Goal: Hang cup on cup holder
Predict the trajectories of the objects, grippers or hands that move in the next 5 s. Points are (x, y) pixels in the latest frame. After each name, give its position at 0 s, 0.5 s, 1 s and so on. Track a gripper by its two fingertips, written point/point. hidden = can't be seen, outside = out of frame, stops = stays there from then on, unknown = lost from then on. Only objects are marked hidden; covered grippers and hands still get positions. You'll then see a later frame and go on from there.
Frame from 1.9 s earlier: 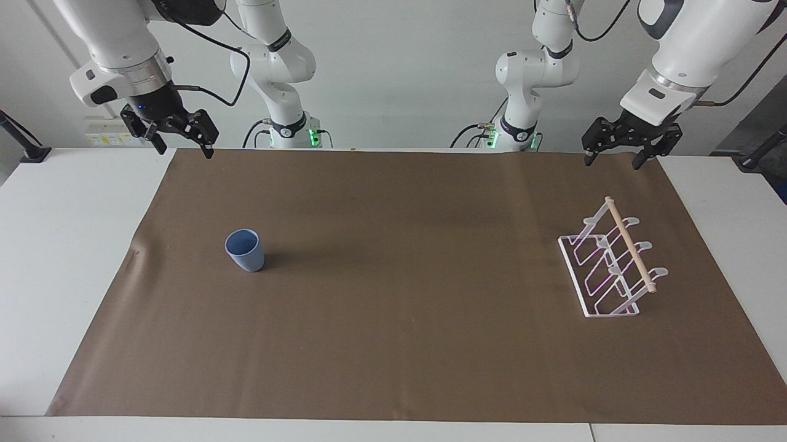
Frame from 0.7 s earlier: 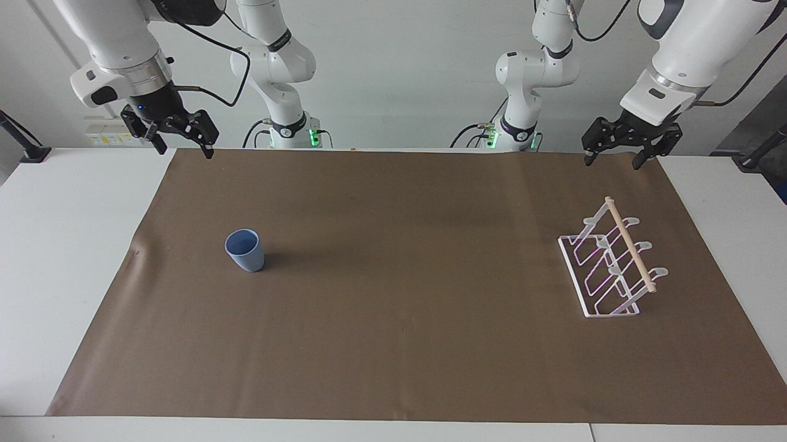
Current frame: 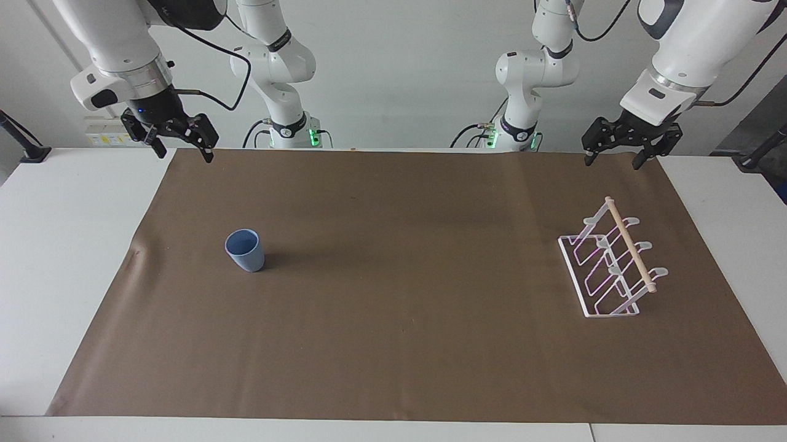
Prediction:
blue cup: (245, 250) (245, 250) (245, 250) (245, 250) (245, 250) (247, 252) (254, 244) (283, 227) (315, 199) (348, 168) (391, 150)
robot's left gripper: (591, 162)/(635, 165) (591, 162)/(635, 165) (591, 162)/(635, 165) (591, 162)/(635, 165) (591, 162)/(635, 165) (591, 162)/(635, 165) (591, 162)/(635, 165) (591, 162)/(635, 165) (591, 162)/(635, 165) (590, 162)/(635, 165) (561, 157)/(602, 161)
robot's right gripper: (165, 155)/(208, 159) (175, 189)/(217, 190) (196, 221)/(234, 220) (204, 247)/(240, 245) (210, 250)/(244, 248) (228, 252)/(234, 251) (229, 247)/(231, 247) (263, 231)/(265, 230) (297, 206)/(298, 205) (324, 179)/(324, 178) (368, 160)/(368, 159)

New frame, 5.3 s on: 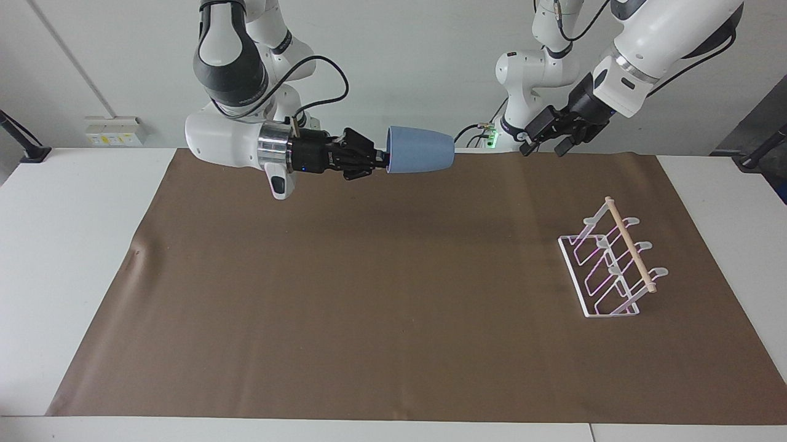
blue cup: (419, 150) (424, 152) (424, 152) (424, 152) (424, 152) (424, 152) (423, 151) (421, 150) (419, 149) (421, 151) (444, 172)
robot's left gripper: (527, 152)/(559, 153) (510, 153)/(520, 141) (490, 160)/(479, 135) (464, 162)/(450, 128) (451, 179)/(435, 142) (441, 174)/(426, 137) (437, 172)/(423, 136) (435, 171)/(423, 141) (434, 168)/(422, 138) (437, 170)/(424, 141) (457, 186)/(444, 160)
robot's right gripper: (396, 162)/(396, 161) (401, 164)/(401, 163) (401, 164)/(401, 163) (401, 164)/(401, 163) (401, 164)/(401, 162) (400, 164)/(401, 163) (400, 163)/(400, 162) (399, 163)/(399, 161) (398, 164)/(399, 159) (393, 172)/(396, 153) (365, 190)/(374, 167)

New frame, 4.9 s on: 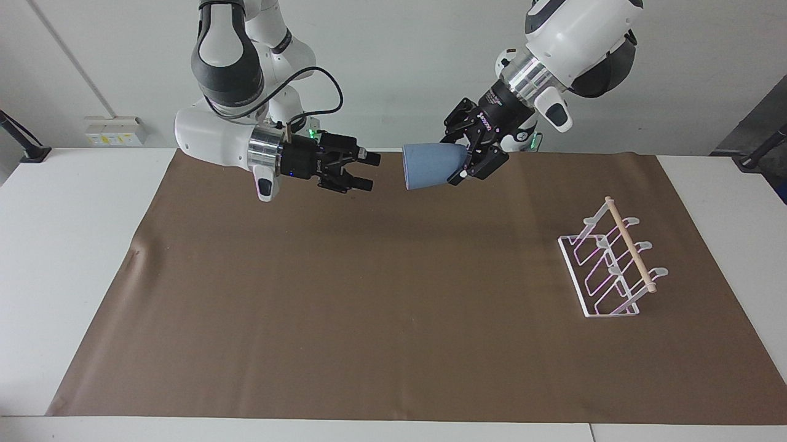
blue cup: (435, 165) (471, 193) (523, 211) (574, 229) (610, 251) (625, 273) (619, 273) (610, 275) (598, 281) stops
robot's left gripper: (452, 182)/(438, 154) (489, 206)/(478, 182) (540, 221)/(538, 201) (590, 235)/(600, 217) (620, 260)/(639, 243) (637, 285)/(657, 269) (622, 285)/(642, 269) (619, 280)/(644, 261) (614, 264)/(642, 244) (545, 228)/(580, 213) (541, 193)/(583, 185)
robot's right gripper: (372, 185)/(380, 161) (335, 206)/(355, 186) (286, 227)/(321, 214) (249, 217)/(288, 211) (197, 202)/(235, 204) (163, 180)/(203, 184) (155, 162)/(198, 166) (153, 161)/(196, 165) (153, 158)/(196, 162) (159, 157)/(203, 160) (168, 159)/(211, 163)

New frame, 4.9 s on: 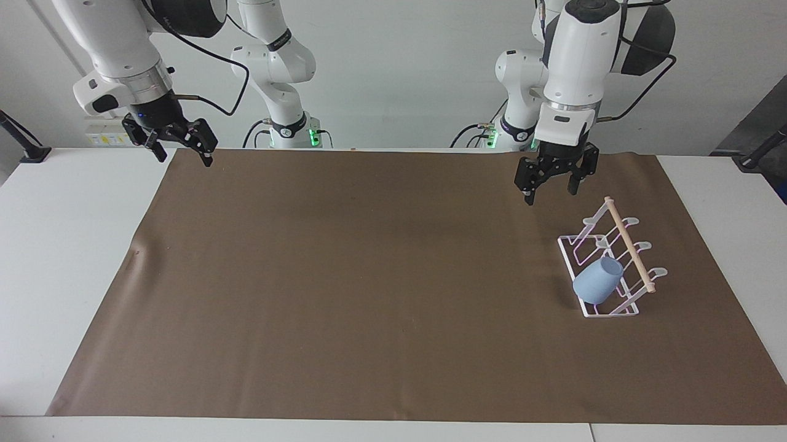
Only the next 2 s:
robot's left gripper: (533, 202)/(573, 192) (558, 173)/(603, 171) (573, 162)/(620, 162) (588, 158)/(633, 159) (586, 155)/(630, 158)

